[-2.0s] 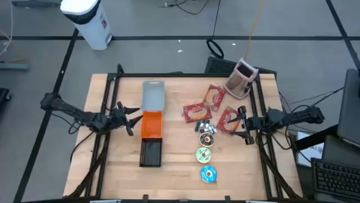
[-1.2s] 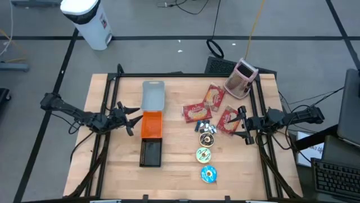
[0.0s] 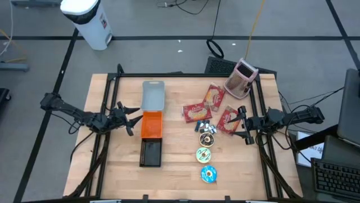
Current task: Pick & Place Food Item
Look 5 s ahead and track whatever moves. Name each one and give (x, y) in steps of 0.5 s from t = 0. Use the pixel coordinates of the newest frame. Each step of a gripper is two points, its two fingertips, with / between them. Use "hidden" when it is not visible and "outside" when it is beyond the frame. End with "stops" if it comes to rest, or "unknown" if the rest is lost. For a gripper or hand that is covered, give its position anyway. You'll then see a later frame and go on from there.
red snack packet: (229, 120) (229, 120) (229, 120) (229, 120) (229, 120) (230, 121) (229, 122) (229, 123) (220, 107) (207, 106) (194, 109)
robot's right gripper: (230, 133)/(228, 124) (230, 133)/(228, 123) (233, 129)/(229, 122) (228, 115)/(228, 109) (231, 111)/(239, 105) (230, 110)/(237, 105) (229, 114)/(234, 110) (230, 112)/(230, 112) (224, 99)/(224, 99) (212, 98)/(212, 98) (197, 103)/(197, 103)

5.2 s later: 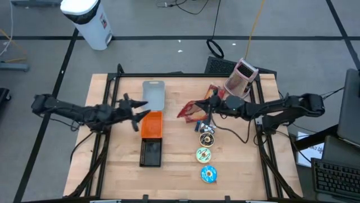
red snack packet: (188, 110) (186, 111) (182, 108) (173, 100) (164, 92) (154, 94) (152, 100) stops
robot's left gripper: (149, 103)/(152, 110) (176, 103)/(179, 111) (184, 102)/(186, 110) (184, 102)/(185, 103) (162, 89)/(162, 89) (148, 89)/(148, 90) (149, 96)/(149, 96) (148, 93)/(149, 94) (143, 83)/(149, 88) (151, 78)/(156, 86) (153, 87)/(158, 94)
robot's right gripper: (193, 102)/(194, 102) (188, 106)/(188, 106) (188, 106)/(188, 106) (188, 107)/(188, 106) (191, 108)/(192, 105) (191, 108)/(192, 105) (191, 108)/(192, 104) (191, 107)/(192, 104) (192, 108)/(193, 104) (194, 105)/(196, 101) (213, 93)/(221, 90)

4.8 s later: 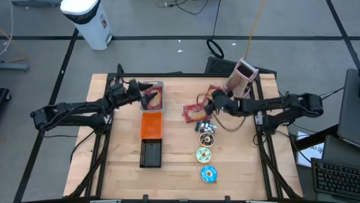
red snack packet: (214, 98) (214, 98) (213, 96) (209, 99) (201, 97) (197, 99) (195, 102) (195, 103) (195, 104) (189, 101) (170, 94)
robot's left gripper: (153, 85)/(158, 93) (153, 87)/(158, 94) (153, 87)/(158, 95) (153, 88)/(158, 95) (154, 88)/(158, 94) (165, 92)/(168, 99) (184, 91)/(187, 99) (187, 90)/(191, 98) (189, 91)/(189, 92) (183, 88)/(183, 88) (165, 83)/(165, 83)
robot's right gripper: (207, 97)/(212, 94) (211, 90)/(219, 87) (211, 96)/(217, 93) (210, 94)/(210, 94) (202, 90)/(202, 90) (195, 99)/(195, 99) (194, 100)/(194, 100) (194, 100)/(194, 100) (193, 101)/(193, 101) (195, 99)/(195, 98) (196, 100)/(197, 98)

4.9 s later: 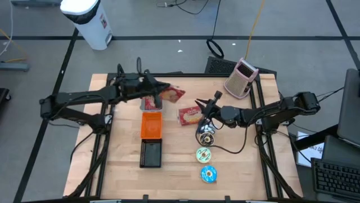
red snack packet: (171, 94) (165, 95) (160, 97) (154, 99) (154, 99) stops
robot's left gripper: (170, 84)/(170, 85) (147, 80)/(147, 80) (147, 89)/(147, 89) (151, 94)/(151, 94) (150, 91)/(150, 91) (148, 89)/(149, 90) (142, 83)/(149, 90) (143, 83)/(150, 90) (147, 90)/(152, 95) (150, 96)/(150, 97) (161, 94)/(161, 95)

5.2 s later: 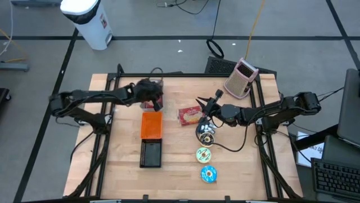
red snack packet: (192, 116) (192, 116) (192, 116) (192, 116) (190, 116) (186, 115) (185, 114) (186, 115) (187, 116) (188, 117) (182, 111)
robot's left gripper: (163, 93)/(163, 93) (158, 97)/(158, 98) (156, 97)/(156, 99) (154, 96)/(156, 106) (153, 97)/(156, 107) (154, 98)/(156, 106) (156, 98)/(158, 105) (176, 107)/(176, 115) (188, 111)/(189, 119) (190, 111)/(190, 114) (187, 104)/(187, 104)
robot's right gripper: (196, 98)/(197, 97) (203, 101)/(204, 100) (203, 109)/(208, 105) (198, 115)/(204, 111) (198, 113)/(202, 111) (197, 109)/(197, 109) (191, 109)/(191, 109) (193, 111)/(193, 111) (193, 111)/(193, 111) (193, 111)/(193, 111) (197, 108)/(197, 107)

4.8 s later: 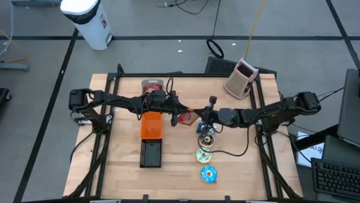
red snack packet: (188, 117) (173, 102) (162, 93) (152, 90) (150, 91) (150, 92) stops
robot's left gripper: (189, 109)/(189, 109) (175, 96)/(175, 96) (145, 82)/(145, 83) (143, 86)/(143, 86) (143, 87)/(143, 88) (143, 87)/(143, 88) (143, 88)/(143, 88) (143, 88)/(143, 89) (145, 93)/(145, 93) (146, 94)/(146, 95) (143, 88)/(143, 89)
robot's right gripper: (193, 110)/(194, 110) (200, 111)/(201, 109) (201, 108)/(201, 107) (200, 106)/(201, 105) (201, 104)/(201, 103) stops

